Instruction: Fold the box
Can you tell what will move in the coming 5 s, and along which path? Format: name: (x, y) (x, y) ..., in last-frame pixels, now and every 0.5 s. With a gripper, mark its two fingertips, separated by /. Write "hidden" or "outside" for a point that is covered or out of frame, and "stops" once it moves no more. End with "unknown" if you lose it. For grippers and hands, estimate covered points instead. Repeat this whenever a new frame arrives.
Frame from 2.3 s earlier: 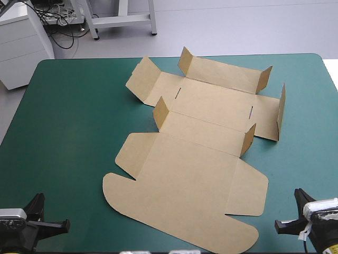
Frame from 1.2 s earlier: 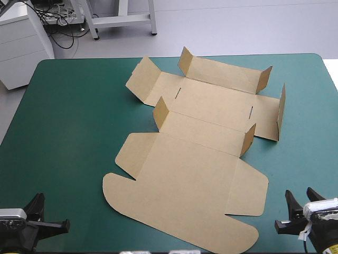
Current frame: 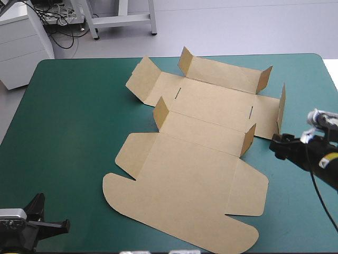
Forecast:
brown cardboard box: (196, 150) (196, 150) (196, 150) (197, 150) (191, 151) (178, 152) (175, 156) (180, 164) (181, 166) stops
left gripper: (38, 194)/(42, 194) (38, 194)/(42, 194) (38, 194)/(42, 194) (38, 194)/(42, 194) (38, 194)/(42, 194) (38, 194)/(42, 194) (38, 194)/(42, 194) (38, 194)/(42, 194) (37, 194)/(43, 194) (37, 194)/(43, 194) (19, 192)/(50, 189)
right gripper: (284, 135)/(312, 138) (255, 124)/(281, 128) (240, 133)/(265, 140) (243, 137)/(256, 142) (235, 130)/(238, 131) (206, 110)/(209, 108) (188, 102)/(190, 99) (184, 106)/(185, 103) (199, 97)/(206, 91) (215, 88)/(227, 79) (242, 115)/(262, 109)

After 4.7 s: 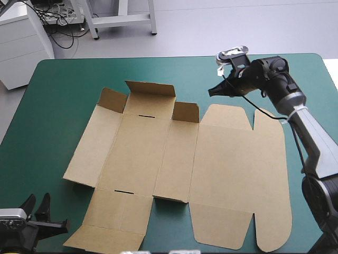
brown cardboard box: (182, 168) (182, 168) (182, 168) (182, 168) (182, 168) (182, 168) (183, 168) (185, 169) (179, 166) (171, 165) (169, 167)
left gripper: (33, 195)/(48, 193) (14, 188)/(51, 186) (16, 153)/(50, 151) (53, 133)/(70, 134) (75, 149)/(82, 148) (82, 157)/(91, 150) (94, 162)/(105, 155) (98, 164)/(101, 162) (97, 150)/(101, 149) (108, 121)/(111, 123) (133, 105)/(134, 109)
right gripper: (226, 88)/(241, 79) (249, 126)/(271, 122) (269, 162)/(294, 158) (280, 183)/(308, 179) (281, 189)/(310, 185) (281, 189)/(310, 185) (282, 189)/(310, 185) stops

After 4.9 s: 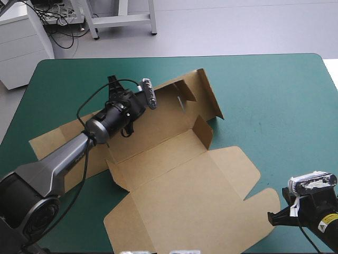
brown cardboard box: (168, 166) (173, 172) (172, 174) (171, 176) stops
left gripper: (131, 105)/(133, 108) (144, 110)/(145, 114) (148, 110)/(148, 114) stops
right gripper: (284, 188)/(313, 184) (284, 188)/(313, 184) (282, 188)/(309, 185) (275, 180)/(295, 178) (263, 140)/(269, 140) (256, 97)/(262, 97) (248, 101)/(252, 101) (247, 114)/(250, 116) (239, 128)/(242, 130) (231, 142)/(233, 144) (225, 150)/(227, 153)

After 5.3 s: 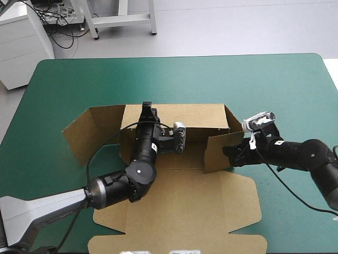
brown cardboard box: (169, 177) (168, 177) (168, 177) (167, 176) (171, 174) (180, 168) (183, 165) (185, 166) (186, 166) (188, 165) (188, 169)
left gripper: (149, 111)/(149, 114) (149, 111)/(149, 114) (149, 111)/(149, 114) (150, 110)/(150, 115) (156, 107)/(154, 125) (164, 125)/(161, 148) (160, 125)/(158, 150) (114, 96)/(115, 115) (60, 86)/(61, 96) (61, 108)/(60, 120) (62, 105)/(61, 118)
right gripper: (223, 149)/(225, 151) (214, 148)/(222, 148) (212, 141)/(228, 140) (218, 138)/(224, 137) (219, 136)/(225, 135) (220, 120)/(225, 119) (219, 112)/(223, 111) (218, 112)/(223, 111) (219, 112)/(223, 111) (224, 110)/(228, 109) (232, 120)/(236, 119)

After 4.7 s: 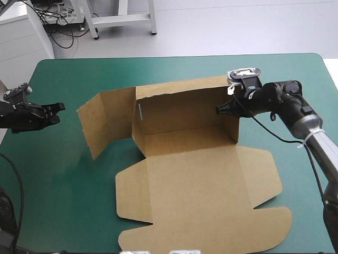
brown cardboard box: (191, 165) (185, 171) (185, 177) (188, 177) (191, 175) (191, 175) (191, 175) (190, 173) (186, 160) (182, 151) (181, 148)
left gripper: (61, 108)/(60, 120) (63, 103)/(61, 118) (64, 101)/(64, 116) (63, 100)/(65, 115) (63, 99)/(64, 114) (63, 100)/(63, 113) (63, 101)/(64, 114) (63, 102)/(64, 115) (64, 104)/(65, 116) stops
right gripper: (229, 108)/(233, 108) (234, 126)/(239, 126) (228, 130)/(232, 130) (223, 127)/(230, 126) (219, 114)/(235, 112) (217, 104)/(242, 100) (217, 120)/(243, 116) (214, 128)/(238, 126) (226, 116)/(239, 114) (236, 106)/(240, 105) (240, 101)/(245, 100)

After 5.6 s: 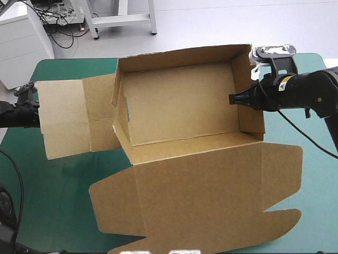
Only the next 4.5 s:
brown cardboard box: (180, 146) (183, 145) (194, 142) (203, 142) (204, 143) (199, 145) (195, 148) (192, 144) (188, 137) (186, 137)
left gripper: (66, 106)/(66, 116) (85, 107)/(85, 114) (110, 103)/(110, 107) (129, 94)/(129, 98) (137, 92)/(137, 96) (143, 98)/(143, 102) (145, 98)/(148, 108) (143, 90)/(146, 106) (139, 82)/(137, 100) (134, 84)/(120, 97)
right gripper: (245, 96)/(250, 95) (243, 92)/(248, 92) (244, 89)/(249, 89) (244, 90)/(249, 90) (245, 92)/(250, 91) (239, 93)/(245, 92) (232, 93)/(237, 93) (232, 92)/(237, 91) (234, 90)/(239, 89) (235, 91)/(240, 91)

